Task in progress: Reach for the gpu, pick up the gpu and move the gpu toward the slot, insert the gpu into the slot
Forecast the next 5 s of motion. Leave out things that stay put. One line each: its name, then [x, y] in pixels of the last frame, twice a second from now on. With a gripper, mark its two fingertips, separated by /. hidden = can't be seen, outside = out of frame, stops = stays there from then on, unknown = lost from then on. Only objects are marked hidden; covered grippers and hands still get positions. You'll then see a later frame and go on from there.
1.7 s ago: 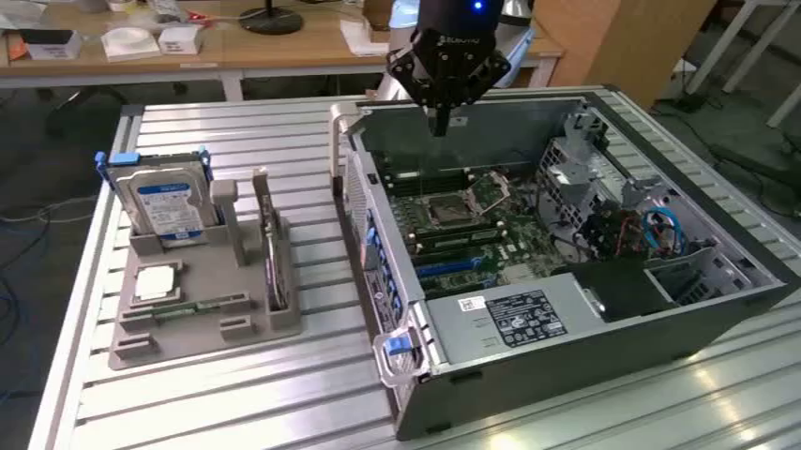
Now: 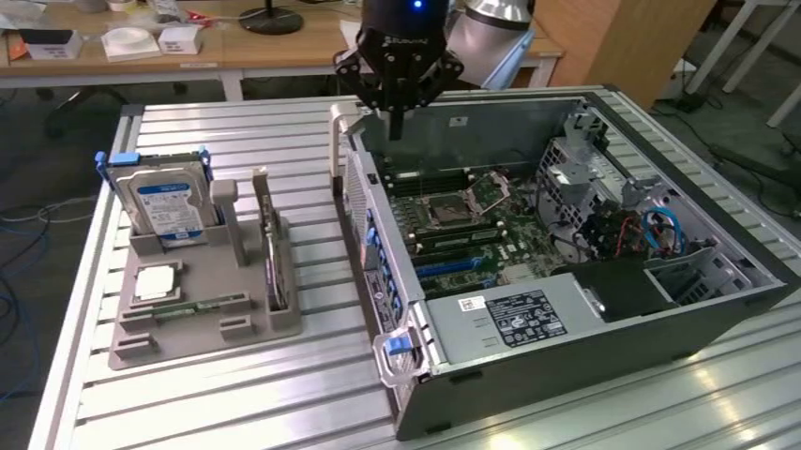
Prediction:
gripper: [391, 139]/[391, 139] [374, 140]/[373, 140] [356, 142]/[356, 142] [337, 144]/[337, 144] [317, 146]/[317, 146] [296, 148]/[296, 148] [275, 150]/[275, 150] [254, 152]/[254, 152] [233, 154]/[233, 154] [226, 155]/[226, 155] [226, 155]/[226, 155]

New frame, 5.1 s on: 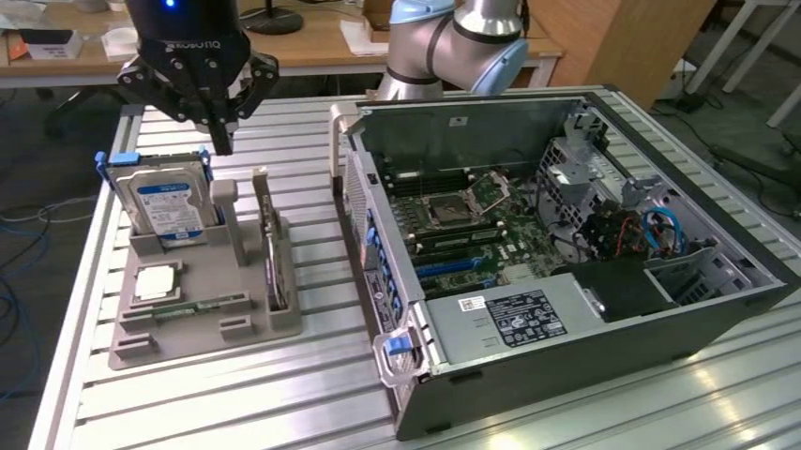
gripper: [226, 155]/[226, 155] [226, 155]/[226, 155] [223, 142]/[223, 142] [229, 139]/[228, 139] [271, 141]/[271, 141] [345, 141]/[345, 141] [408, 137]/[407, 137] [433, 135]/[433, 135] stops

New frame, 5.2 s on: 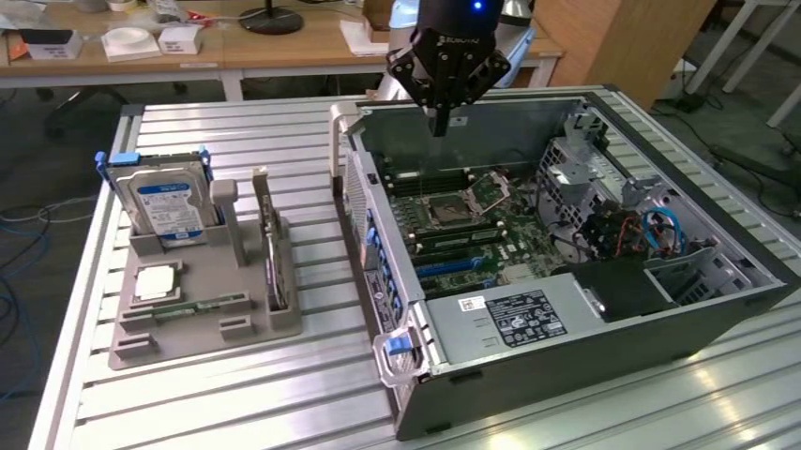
gripper: [435, 135]/[435, 135] [427, 135]/[427, 135] [416, 136]/[416, 136] [404, 138]/[404, 138] [389, 139]/[389, 139] [374, 140]/[374, 140] [358, 142]/[358, 142] [340, 143]/[340, 143] [322, 145]/[322, 145] [304, 147]/[304, 147] [286, 148]/[286, 148]

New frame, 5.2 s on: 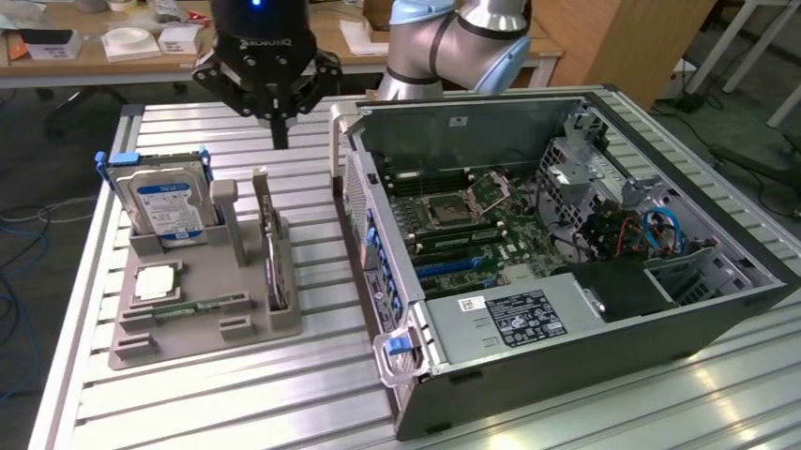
gripper: [279, 149]/[279, 149] [262, 151]/[262, 151] [248, 152]/[248, 152] [247, 152]/[246, 152] [247, 152]/[246, 152] [246, 152]/[246, 152] [250, 152]/[243, 152] [259, 151]/[233, 153] [267, 150]/[223, 154] [270, 155]/[220, 160] [271, 166]/[222, 172]

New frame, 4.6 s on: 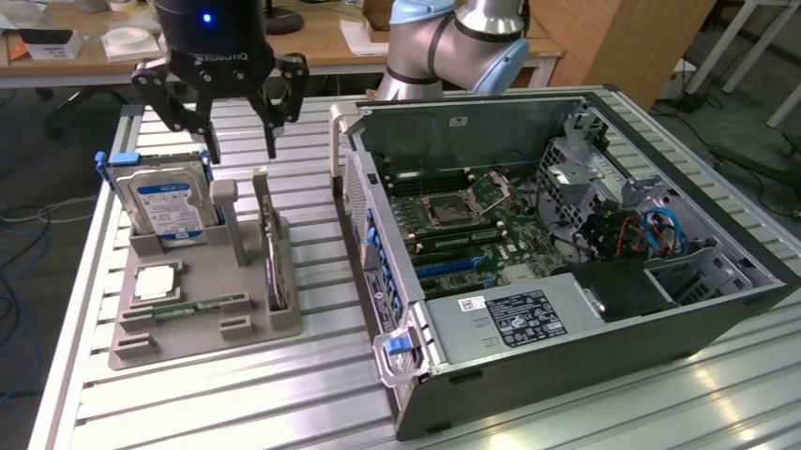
gripper: [270, 157]/[220, 162] [272, 169]/[222, 174] [274, 185]/[224, 191] [275, 194]/[225, 200] [276, 202]/[227, 207] [277, 208]/[229, 214] [278, 216]/[231, 222] [280, 224]/[232, 230] [280, 229]/[234, 236] stops

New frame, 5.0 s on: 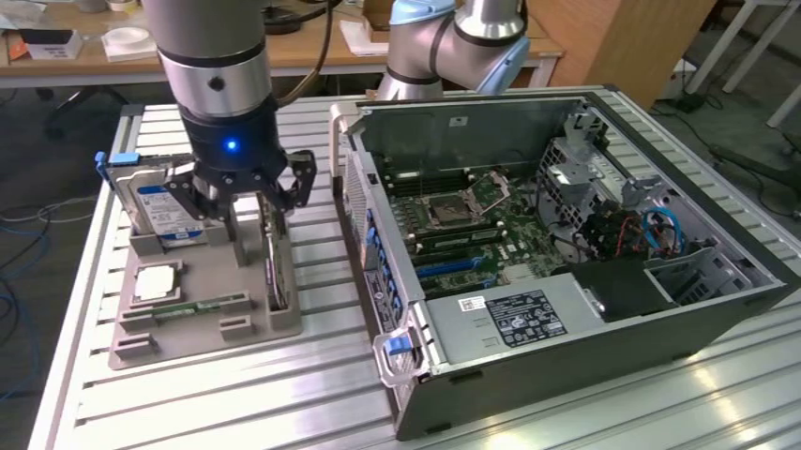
gripper: [281, 232]/[237, 239] [282, 234]/[238, 241] [282, 236]/[239, 242] [282, 235]/[241, 241] [283, 240]/[242, 246] [284, 245]/[243, 251] [284, 250]/[244, 256] [285, 254]/[246, 260] stops

